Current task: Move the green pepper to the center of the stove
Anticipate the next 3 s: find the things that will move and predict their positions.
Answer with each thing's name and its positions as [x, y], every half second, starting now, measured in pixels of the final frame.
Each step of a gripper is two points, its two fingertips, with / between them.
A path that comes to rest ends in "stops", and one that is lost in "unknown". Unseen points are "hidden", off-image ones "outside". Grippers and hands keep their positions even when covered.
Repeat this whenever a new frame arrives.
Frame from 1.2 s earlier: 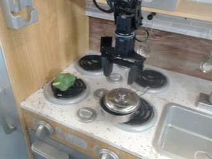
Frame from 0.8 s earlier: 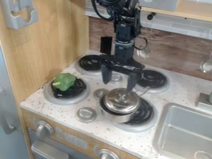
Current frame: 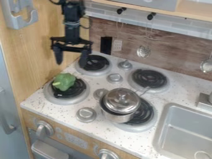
green pepper: [64, 82] [65, 82] [66, 83] [74, 75] [102, 73] [120, 79] [121, 85]
black robot gripper: [59, 64]/[82, 67] [58, 73]/[79, 76] [59, 80]/[78, 83] [66, 74]/[83, 78] [94, 73]/[111, 77] [112, 79]/[128, 83] [111, 84]/[130, 88]

